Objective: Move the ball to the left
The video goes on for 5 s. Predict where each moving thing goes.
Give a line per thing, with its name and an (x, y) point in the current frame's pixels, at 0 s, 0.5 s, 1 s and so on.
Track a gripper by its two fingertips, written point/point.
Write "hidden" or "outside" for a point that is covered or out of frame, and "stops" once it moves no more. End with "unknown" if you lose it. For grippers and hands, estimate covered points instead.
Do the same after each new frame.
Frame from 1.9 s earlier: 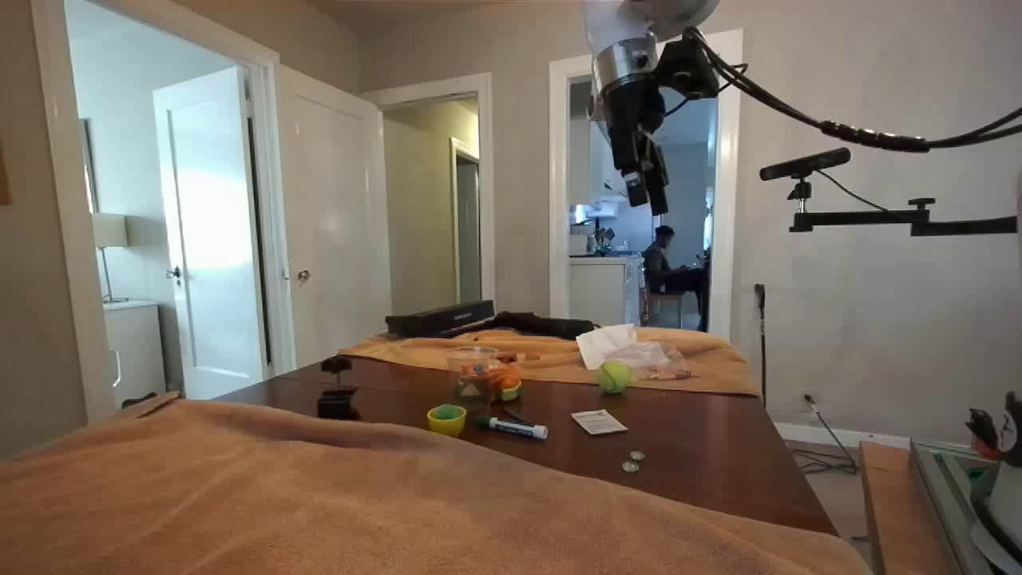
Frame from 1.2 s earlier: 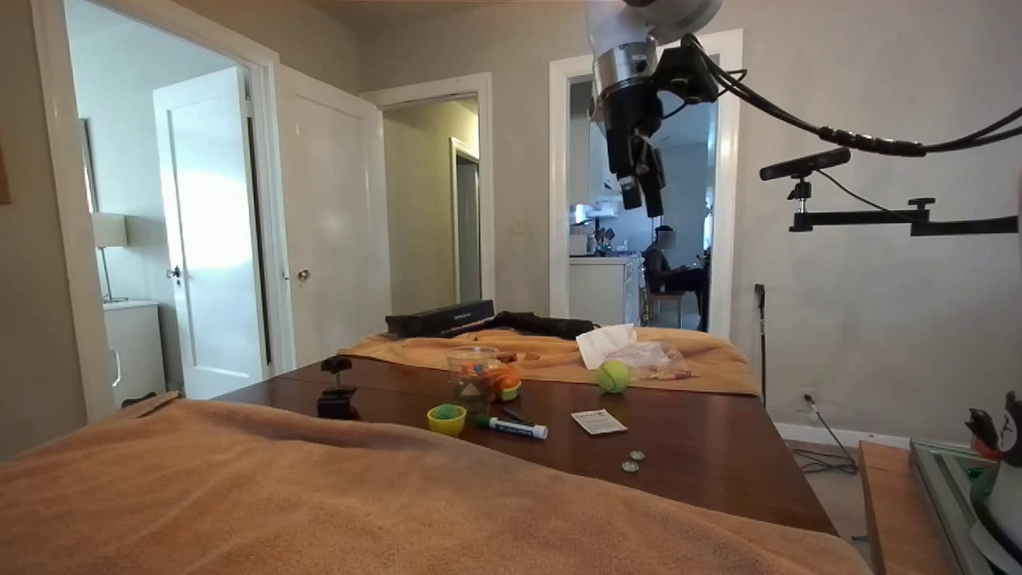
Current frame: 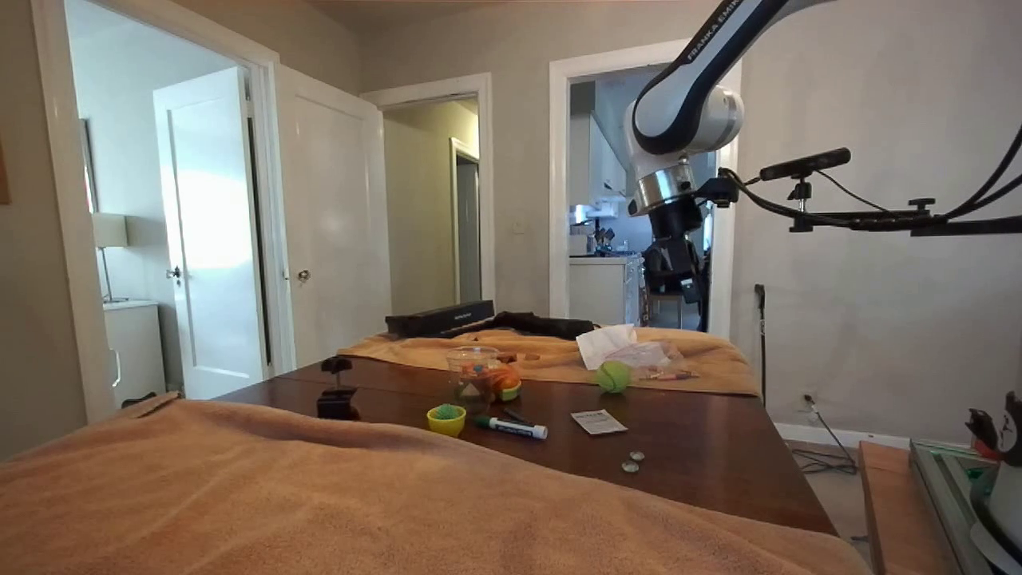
yellow-green tennis ball: (613, 377) (613, 377) (613, 377) (613, 377) (613, 377) (613, 377) (613, 377) (613, 377) (590, 376) (578, 374) (582, 374)
gripper: (698, 296)/(693, 302) (688, 298)/(682, 305) (673, 318)/(670, 326) (680, 339)/(680, 342) (677, 352)/(677, 353) (669, 368)/(669, 368) (658, 373)/(658, 373) (643, 373)/(643, 373) (609, 364)/(609, 364) (566, 332)/(566, 332) (578, 331)/(577, 332)

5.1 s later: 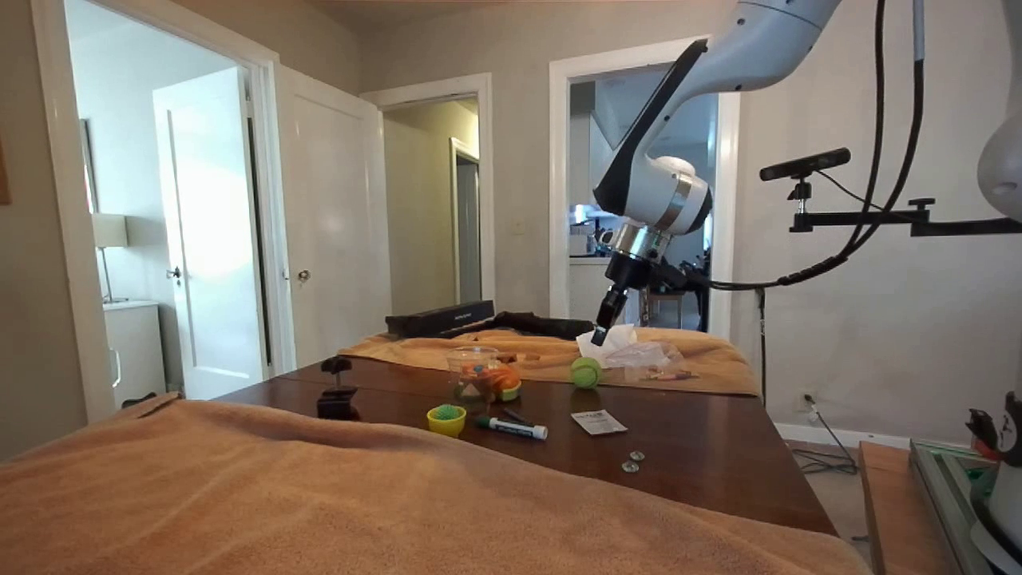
yellow-green tennis ball: (584, 374) (587, 374) (589, 374) (591, 374) (591, 374) (574, 372) (537, 369) (499, 367) (465, 364) (438, 364) (414, 363)
gripper: (596, 344)/(596, 344) (645, 358)/(645, 359) (635, 355)/(635, 355) (634, 362)/(634, 362) (622, 375)/(622, 375) (597, 382)/(597, 382) (561, 369)/(561, 370) (541, 357)/(541, 357) (579, 361)/(579, 361) (623, 361)/(623, 361) (635, 338)/(635, 338)

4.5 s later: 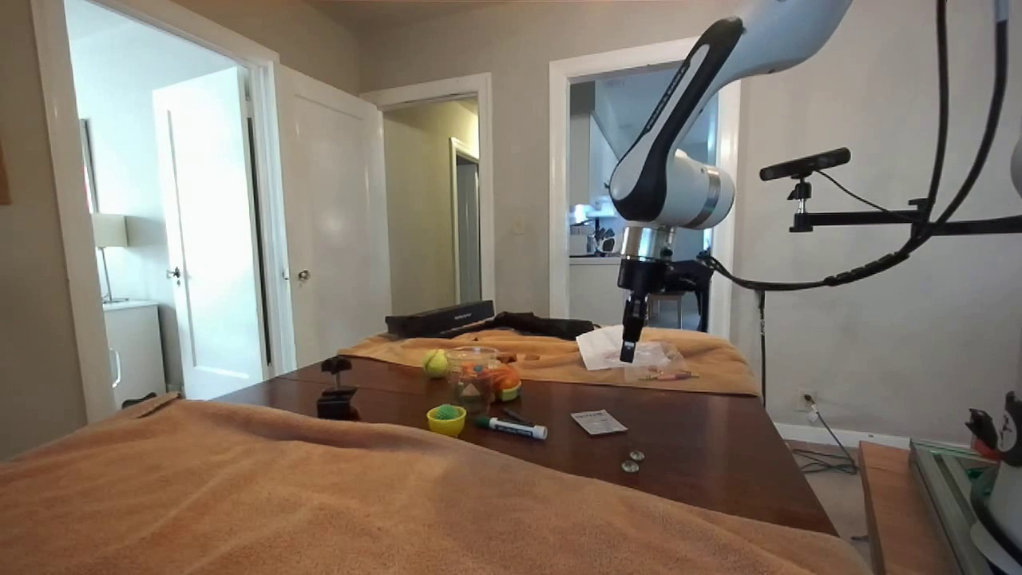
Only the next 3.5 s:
yellow-green tennis ball: (436, 364) (412, 362) (390, 361) stops
gripper: (626, 361)/(626, 361) (634, 336)/(634, 336) (641, 312)/(641, 312) (645, 304)/(645, 304) (645, 304)/(645, 304) (637, 302)/(637, 302) (640, 297)/(637, 300) (660, 277)/(651, 284)

